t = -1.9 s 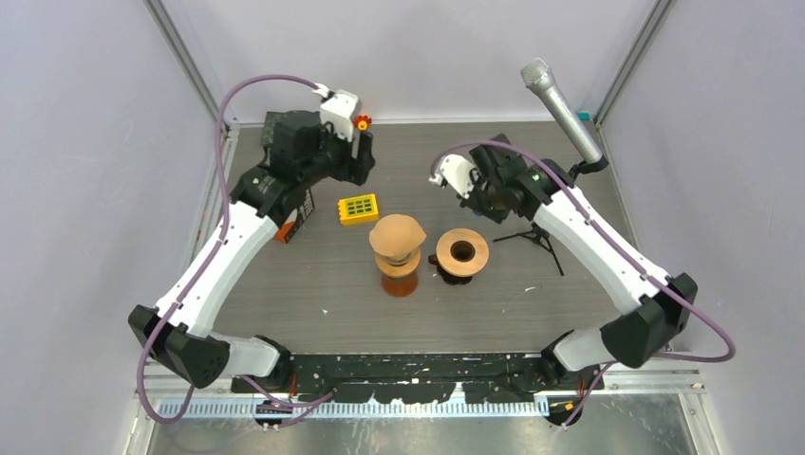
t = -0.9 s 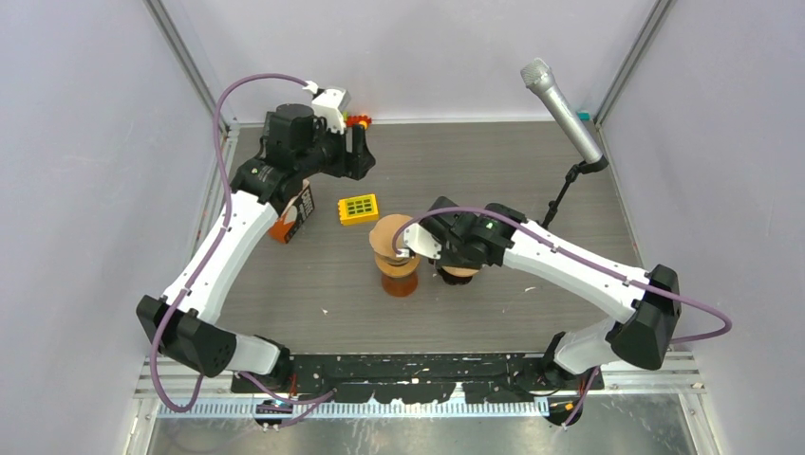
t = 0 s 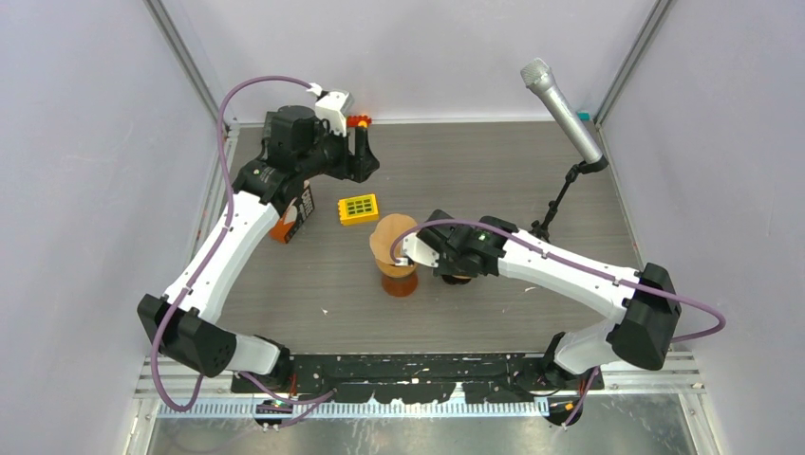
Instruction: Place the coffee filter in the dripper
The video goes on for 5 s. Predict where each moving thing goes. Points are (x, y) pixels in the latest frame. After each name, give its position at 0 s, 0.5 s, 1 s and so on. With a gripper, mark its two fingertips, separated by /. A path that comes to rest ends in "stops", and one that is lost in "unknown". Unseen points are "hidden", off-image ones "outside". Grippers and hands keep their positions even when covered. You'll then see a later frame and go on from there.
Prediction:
robot's left gripper: (352, 155)/(378, 162) (353, 155)/(378, 163) (360, 145)/(385, 154) (415, 169)/(432, 183) (438, 204)/(452, 214) (443, 226)/(455, 234) (449, 237)/(452, 239) stops
robot's right gripper: (467, 260)/(467, 260) (462, 273)/(466, 248) (468, 265)/(477, 235) (488, 237)/(510, 221) (480, 238)/(497, 232) (480, 241)/(491, 237) (479, 240)/(483, 239) stops

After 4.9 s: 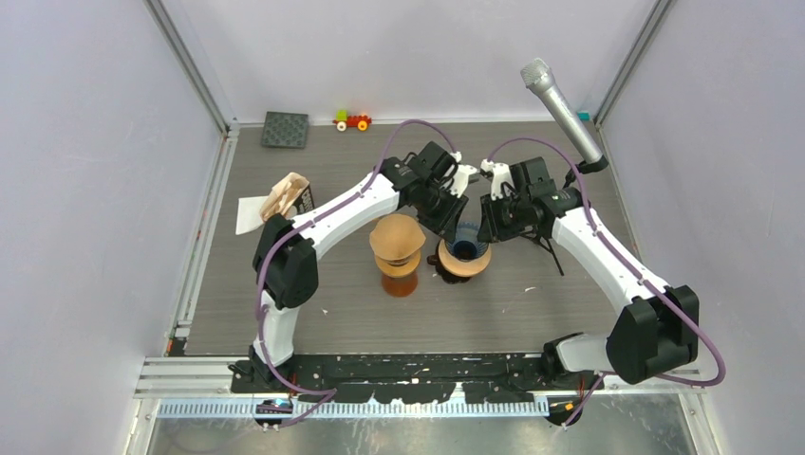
robot's left gripper: (448, 237)/(454, 241) (444, 229)/(457, 237) (430, 196)/(450, 209) (323, 157)/(344, 162) (274, 175)/(287, 177) (267, 197)/(278, 200) (271, 207)/(278, 209) (277, 196)/(284, 198) (280, 187)/(287, 189) stops
robot's right gripper: (479, 239)/(482, 238) (476, 233)/(488, 229) (479, 225)/(497, 217) (478, 233)/(494, 221) stops

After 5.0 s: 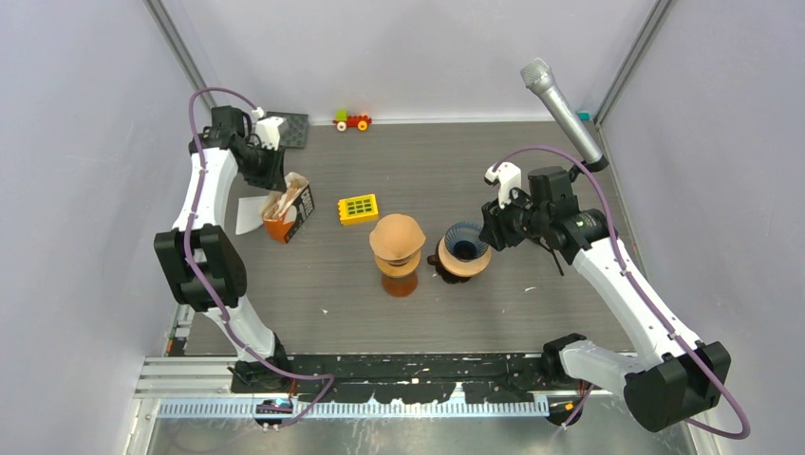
robot's left gripper: (281, 187)/(286, 188) (280, 187)/(286, 189) (283, 189)/(286, 190) (283, 186)/(284, 187) (282, 183)/(283, 183) (273, 174)/(286, 178) (280, 185)/(292, 189) (283, 182)/(284, 182) (272, 171)/(284, 175) (279, 179)/(286, 182) (280, 165)/(281, 166)

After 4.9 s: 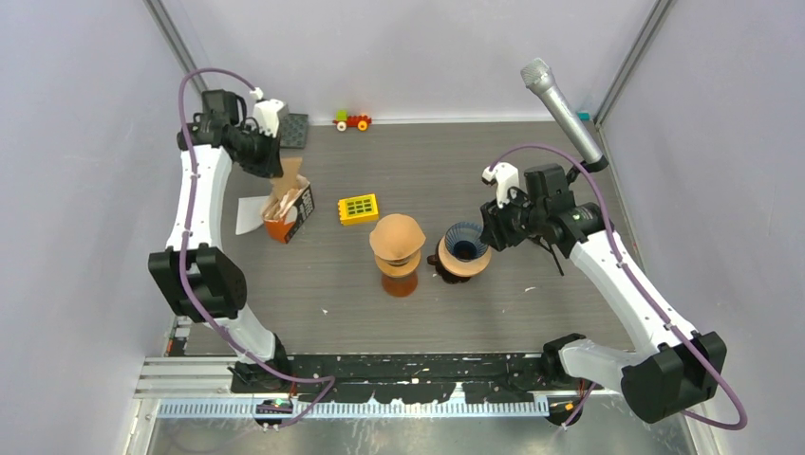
brown paper coffee filter: (286, 176) (349, 177) (399, 217) (420, 234) (426, 235) (433, 239) (439, 242) stops
robot's left gripper: (281, 172)/(282, 173) (330, 164)/(331, 165) (389, 216)/(389, 217) (412, 227)/(412, 228) (397, 228)/(400, 247) (405, 218)/(409, 237) (409, 214)/(413, 233) (409, 195)/(416, 211) (401, 202)/(407, 221) (409, 211)/(412, 230) (412, 208)/(416, 226)
robot's right gripper: (482, 239)/(494, 229) (454, 199)/(468, 175) (441, 224)/(447, 193) (429, 229)/(429, 222) (444, 228)/(444, 228) (447, 239)/(447, 239) stops

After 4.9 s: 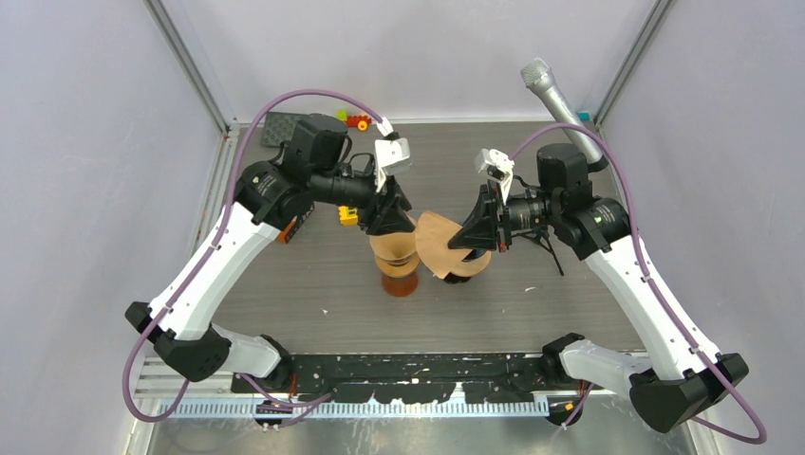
brown paper coffee filter: (440, 243) (440, 243) (440, 243) (440, 243) (440, 243) (440, 243) (445, 237) (437, 205) (439, 188) (442, 184) (444, 184)
robot's left gripper: (412, 209)/(415, 227) (414, 206)/(418, 224) (420, 210)/(423, 227) (418, 208)/(422, 224) (425, 215)/(427, 230) (431, 228)/(431, 241) (438, 234)/(438, 235) (427, 205)/(427, 205) (435, 185)/(436, 185) (441, 182)/(442, 182) (442, 180)/(442, 180)
robot's right gripper: (449, 242)/(449, 242) (449, 243)/(449, 243) (449, 243)/(449, 243) (449, 244)/(449, 244) (449, 243)/(449, 243) (448, 240)/(448, 240) (447, 232)/(447, 230) (453, 194)/(472, 172) (432, 193)/(452, 167) (437, 193)/(454, 173) (445, 187)/(455, 175)

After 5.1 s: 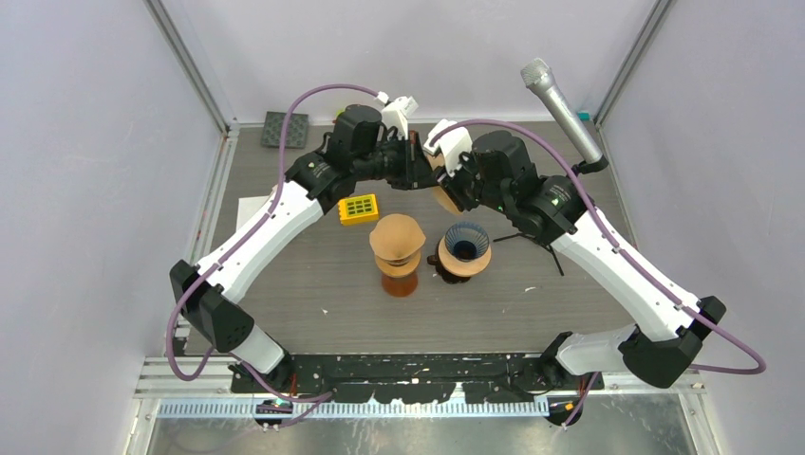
robot's right gripper: (446, 186)/(456, 174) (454, 184)/(466, 171) (453, 183)/(459, 176) (460, 175)/(460, 175) (462, 173)/(462, 173) (446, 183)/(455, 175) (448, 181)/(455, 175) (451, 176)/(451, 176) stops

